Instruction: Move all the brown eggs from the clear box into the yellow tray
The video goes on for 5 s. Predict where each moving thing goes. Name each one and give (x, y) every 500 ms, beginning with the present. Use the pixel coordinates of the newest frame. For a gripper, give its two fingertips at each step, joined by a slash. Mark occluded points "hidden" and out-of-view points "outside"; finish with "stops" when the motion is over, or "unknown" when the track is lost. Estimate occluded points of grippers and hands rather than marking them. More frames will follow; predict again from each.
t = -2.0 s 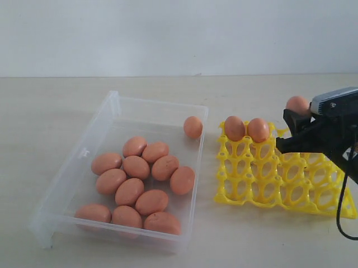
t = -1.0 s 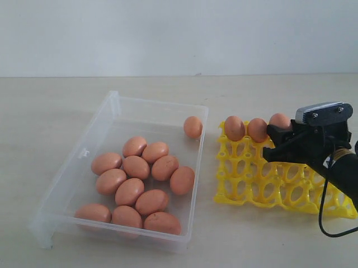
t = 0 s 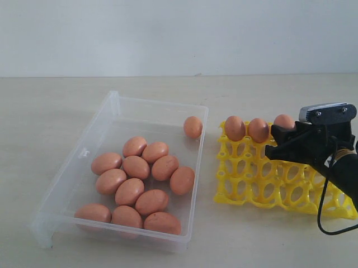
brown egg: (284, 126) (284, 130) (284, 132) (284, 132) (284, 133) (284, 133) (283, 133) stops
robot's right gripper: (274, 129)/(294, 125) (274, 127)/(294, 124) (276, 123)/(297, 120) (290, 111)/(312, 111) (287, 108)/(310, 106) (307, 109)/(308, 109) (299, 112)/(299, 112) (289, 121)/(289, 121) (287, 115)/(287, 115) (266, 112)/(266, 112) (268, 121)/(268, 121)

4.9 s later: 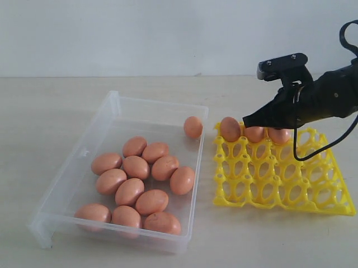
brown egg: (279, 133) (285, 137) (290, 141) (294, 145) (292, 145) (292, 145) (292, 145) (292, 145) (292, 145) (292, 145) (291, 138)
yellow egg tray: (279, 170) (281, 175) (283, 179) (284, 183) (282, 184) (282, 184) (282, 184) (282, 184) (282, 184) (282, 184) (287, 179)
robot's right gripper: (268, 119)/(268, 119) (265, 121)/(265, 121) (279, 123)/(279, 123) (274, 132)/(274, 132) (288, 115)/(288, 115) (344, 23)/(344, 23) (341, 135)/(341, 135) (296, 158)/(312, 141) (292, 158)/(307, 140) (292, 157)/(306, 139) (293, 149)/(308, 133)

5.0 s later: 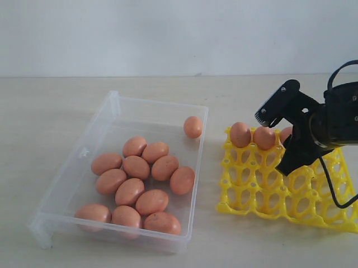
yellow egg tray: (287, 179) (289, 178) (289, 178) (289, 178) (289, 177) (291, 174) (291, 173) (291, 173) (291, 173) (292, 173) (295, 173)
robot's right gripper: (293, 149)/(308, 133) (297, 144)/(315, 129) (282, 144)/(301, 131) (287, 148)/(306, 135) (295, 153)/(314, 139) (298, 143)/(317, 130) (309, 123)/(331, 111) (293, 134)/(295, 133) (282, 123)/(307, 115) (281, 129)/(302, 121) (279, 123)/(300, 114)

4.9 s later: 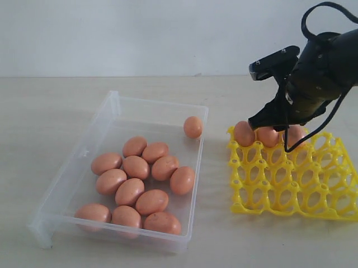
brown egg: (294, 136) (294, 137) (293, 134) (291, 131) (286, 127) stops
yellow egg tray: (295, 173) (295, 173) (295, 170) (296, 167) (295, 164) stops
robot's right gripper: (276, 124)/(297, 115) (315, 137)/(315, 137) (292, 164)/(292, 164) (298, 142)/(298, 142) (296, 134)/(296, 134) (299, 112)/(299, 112) (211, 109)/(211, 109) (156, 127)/(179, 119) (142, 129)/(164, 124) (113, 139)/(136, 133) (123, 150)/(146, 143)

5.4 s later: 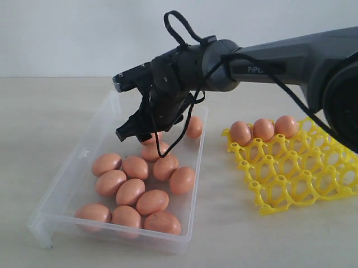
brown egg: (193, 127) (193, 127) (193, 127) (193, 127) (191, 128) (189, 130) (188, 131) (190, 129) (191, 127) (191, 124) (176, 111)
robot's right gripper: (139, 138)/(160, 127) (169, 131)/(189, 118) (179, 121)/(200, 110) (174, 132)/(195, 121) (173, 130)/(193, 119) (174, 132)/(193, 120) (174, 138)/(192, 125) (177, 137)/(192, 121) (176, 134)/(189, 116) (179, 133)/(191, 115) (162, 121)/(176, 107)

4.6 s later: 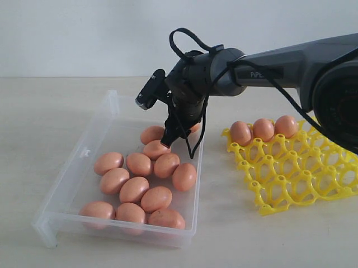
brown egg: (191, 124) (172, 108) (154, 90) (213, 88) (272, 86) (331, 84) (333, 95) (321, 106) (306, 114) stops
robot's right gripper: (179, 133)/(190, 116) (158, 112)/(173, 99) (139, 90)/(158, 81) (189, 71)/(210, 55) (318, 94)/(344, 72) (315, 90)/(342, 85) (326, 87)/(350, 88) (302, 102)/(320, 105) (295, 113)/(312, 116) (296, 114)/(313, 117) (295, 115)/(313, 119)

